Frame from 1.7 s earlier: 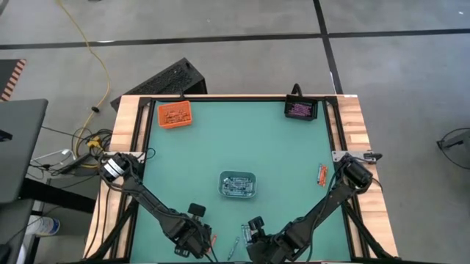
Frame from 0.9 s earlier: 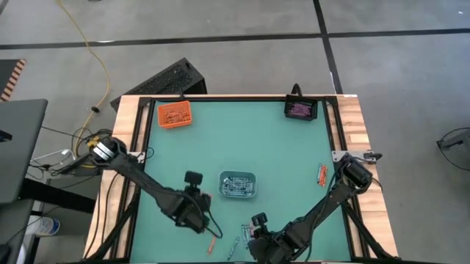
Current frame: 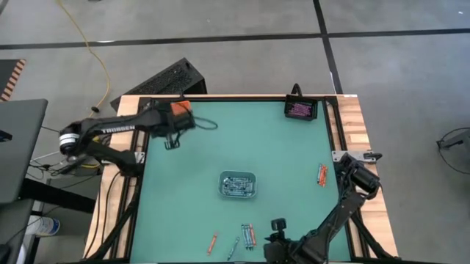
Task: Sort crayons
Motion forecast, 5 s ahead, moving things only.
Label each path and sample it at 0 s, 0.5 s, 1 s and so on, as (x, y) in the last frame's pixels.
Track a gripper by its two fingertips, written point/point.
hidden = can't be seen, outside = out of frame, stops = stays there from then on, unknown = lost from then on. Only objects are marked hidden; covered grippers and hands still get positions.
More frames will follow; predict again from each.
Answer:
robot's left gripper: (172, 124)/(172, 124) (168, 113)/(168, 113) (167, 109)/(168, 111) (171, 118)/(175, 123) (190, 154)/(192, 161) (206, 196)/(208, 204) (213, 226)/(215, 234) (214, 235)/(218, 243) (212, 239)/(216, 246) (212, 240)/(214, 245) (208, 235)/(208, 235)
robot's right gripper: (266, 244)/(265, 239) (268, 243)/(268, 238) (267, 242)/(267, 236) (268, 242)/(268, 236) (276, 232)/(276, 227) (286, 242)/(286, 236) (289, 258)/(289, 252) stops

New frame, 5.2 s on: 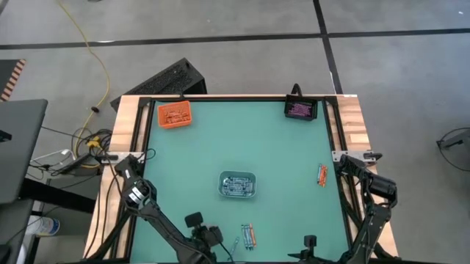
robot's left gripper: (207, 229)/(207, 229) (207, 209)/(207, 209) (218, 192)/(218, 201) (229, 173)/(229, 184) (248, 158)/(249, 170) (282, 154)/(281, 165) (279, 159)/(277, 170) (296, 157)/(294, 171) (288, 185)/(283, 199) (276, 204)/(271, 214) (236, 170)/(234, 179)
robot's right gripper: (288, 261)/(288, 255) (286, 260)/(287, 254) (285, 257)/(286, 251) (283, 256)/(284, 250) (283, 257)/(284, 251) (283, 257)/(284, 251) (282, 255)/(282, 249) (281, 252)/(282, 246) (279, 250)/(280, 244) stops

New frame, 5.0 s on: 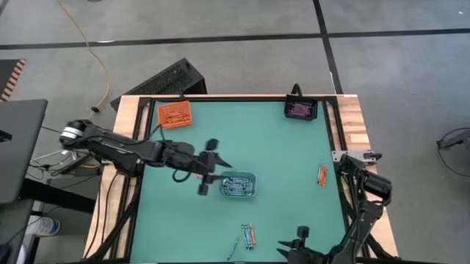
orange crayon: (206, 177) (206, 177) (209, 177) hidden hidden hidden hidden hidden hidden (174, 115) (174, 115)
robot's left gripper: (233, 167)/(231, 176) (205, 169)/(205, 176) (205, 174)/(205, 181) (205, 175)/(205, 175) (205, 161)/(205, 161) (189, 129)/(189, 129) (172, 113)/(172, 113) (173, 110)/(175, 115) (182, 113)/(185, 119) (205, 148)/(206, 155) (211, 182)/(211, 189)
robot's right gripper: (278, 248)/(278, 242) (276, 246)/(277, 240) (275, 245)/(276, 239) (275, 245)/(276, 239) (275, 245)/(276, 239) (276, 244)/(277, 239) (275, 244)/(277, 238) (274, 243)/(275, 237) (261, 236)/(264, 230) (250, 239)/(253, 231) (243, 246)/(242, 237)

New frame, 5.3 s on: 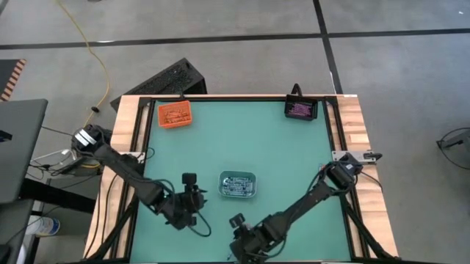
teal crayon: (234, 248) hidden hidden hidden hidden hidden (237, 185) stops
robot's left gripper: (208, 192)/(208, 199) (203, 200)/(203, 207) (203, 200)/(203, 207) (203, 198)/(204, 206) (204, 195)/(205, 203) (205, 199)/(206, 206) (206, 199)/(207, 207) (211, 202)/(212, 209) stops
robot's right gripper: (239, 247)/(235, 240) (238, 249)/(234, 244) (237, 244)/(236, 244) (236, 213)/(236, 213) (240, 183)/(240, 183) (241, 179)/(242, 176) (247, 203)/(250, 195) (256, 232)/(260, 227) (251, 234)/(256, 230) (252, 233)/(257, 229) (260, 230)/(262, 228)

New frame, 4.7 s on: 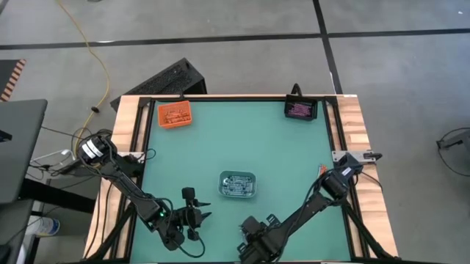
orange crayon: hidden hidden hidden hidden (238, 227) (236, 228) (232, 229) (231, 229) (222, 190) hidden hidden
teal crayon: (242, 237) (234, 239) stops
robot's left gripper: (212, 205)/(212, 213) (212, 205)/(212, 213) (219, 211)/(219, 219) (229, 223)/(228, 232) (236, 220)/(234, 230) (235, 223)/(234, 231) (234, 230)/(234, 231) (234, 230)/(234, 231) (232, 189)/(232, 190) (209, 135)/(209, 136) (188, 115)/(188, 115)
robot's right gripper: (253, 235)/(257, 231) (263, 227)/(263, 226) (261, 220)/(261, 220) (248, 222)/(248, 222) (238, 224)/(238, 224) (235, 225)/(235, 225) (234, 226)/(234, 226) (233, 226)/(235, 220) (246, 217)/(253, 206) (261, 220)/(267, 212) (274, 226)/(281, 218)

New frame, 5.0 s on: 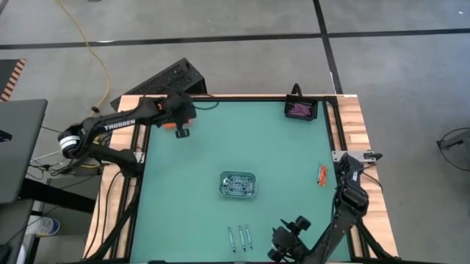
robot's left gripper: (188, 115)/(188, 115) (176, 112)/(176, 114) (177, 106)/(179, 113) (187, 119)/(189, 127) (198, 145)/(198, 154) (202, 156)/(201, 165) (203, 166)/(201, 175) (201, 183)/(198, 193) (210, 209)/(207, 218) (210, 225)/(206, 234) (207, 229)/(204, 238)
robot's right gripper: (274, 226)/(281, 218) (275, 226)/(282, 218) (254, 235)/(260, 226) (245, 233)/(249, 227) (245, 232)/(250, 226) (257, 226)/(259, 223) (263, 225)/(263, 225) (267, 223)/(267, 223) (254, 216)/(254, 216) (245, 196)/(245, 196) (236, 182)/(236, 182)

